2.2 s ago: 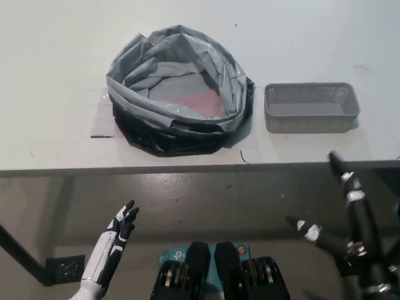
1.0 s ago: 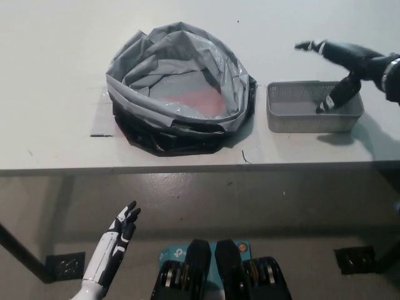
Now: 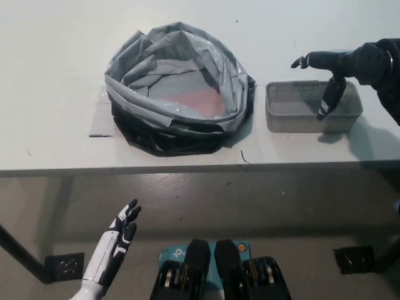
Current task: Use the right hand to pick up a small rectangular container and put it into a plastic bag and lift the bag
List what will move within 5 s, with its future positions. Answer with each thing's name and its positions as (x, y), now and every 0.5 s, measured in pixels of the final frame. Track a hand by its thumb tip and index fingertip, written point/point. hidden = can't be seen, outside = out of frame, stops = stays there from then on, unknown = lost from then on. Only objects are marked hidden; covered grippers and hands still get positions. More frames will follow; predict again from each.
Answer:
small gray rectangular basket: (314, 107) (314, 107) (314, 107) (314, 107) (314, 107) (314, 107) (314, 107) (313, 109) (311, 115) (304, 112) (298, 92)
left robot hand: (133, 223)/(136, 199) (134, 223)/(137, 199) (134, 222)/(137, 198) (134, 222)/(137, 198) (134, 218)/(137, 195) (136, 212)/(138, 189) (136, 210)/(139, 186) (137, 208)/(139, 184) (136, 209)/(139, 186) (136, 212)/(138, 189) (134, 213)/(137, 190)
right robot hand: (319, 119)/(291, 66) (312, 121)/(286, 70) (316, 117)/(293, 67) (321, 111)/(301, 61) (314, 108)/(294, 58) (310, 105)/(292, 55) (312, 111)/(294, 63) (313, 126)/(295, 82) (308, 136)/(293, 93) (295, 131)/(287, 86) (282, 105)/(286, 57)

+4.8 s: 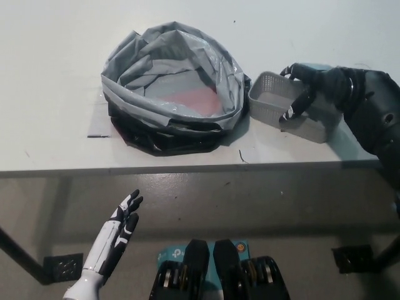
small gray rectangular basket: (296, 107) (301, 63) (302, 8) (219, 12) (165, 32) (162, 40) (174, 59) (182, 88) (184, 94) stops
left robot hand: (136, 213)/(138, 190) (131, 214)/(134, 191) (131, 220)/(133, 196) (132, 225)/(134, 202) (133, 224)/(135, 200) (135, 214)/(137, 189) (137, 206)/(139, 178) (138, 202)/(140, 175) stops
right robot hand: (280, 120)/(281, 75) (285, 76)/(296, 22) (283, 14)/(298, 1) (200, 20)/(211, 0) (147, 43)/(165, 0) (144, 51)/(160, 1) (158, 70)/(166, 12) (176, 95)/(179, 42) outside (193, 9)/(216, 0) (208, 42)/(224, 0)

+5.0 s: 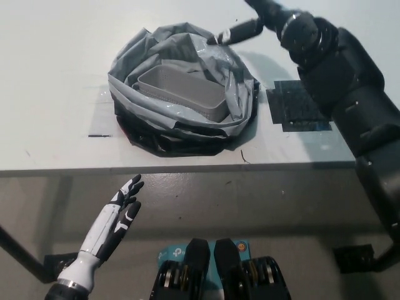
small gray rectangular basket: (184, 94) (184, 94) (184, 94) (184, 94) (182, 100) (183, 96) (182, 84) hidden hidden hidden hidden
black and gray plastic bag: (183, 91) (183, 91) (183, 91) (183, 91) (185, 99) (184, 94) (177, 76) (162, 36) (134, 20) (154, 30) (186, 94)
left robot hand: (139, 201)/(141, 174) (139, 202)/(141, 174) (139, 202)/(141, 175) (141, 198)/(142, 171) (142, 191)/(143, 165) (157, 194)/(146, 161) (159, 191)/(148, 157) (159, 190)/(148, 156) (162, 192)/(149, 157) (164, 193)/(152, 159) (168, 196)/(156, 163)
right robot hand: (208, 42)/(224, 0) (219, 72)/(233, 21) (211, 71)/(227, 27) (212, 88)/(232, 50) (216, 100)/(242, 70) (226, 81)/(246, 66) (217, 10)/(229, 2) outside outside outside (188, 7)/(186, 1)

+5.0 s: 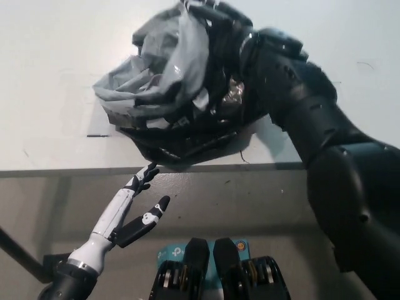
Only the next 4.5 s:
left robot hand: (168, 196)/(156, 163) (171, 199)/(160, 165) (173, 202)/(163, 167) (171, 200)/(164, 167) (162, 188)/(163, 164) (160, 186)/(160, 164) (155, 185)/(155, 163) (151, 197)/(154, 174) (149, 225)/(152, 199) (148, 226)/(152, 200)
right robot hand: (188, 7)/(186, 1) (207, 31)/(223, 6) (217, 22)/(241, 0) outside outside (280, 138)/(298, 53) (264, 216)/(284, 138) (268, 237)/(296, 169) (273, 258)/(302, 194) (269, 258)/(297, 196)

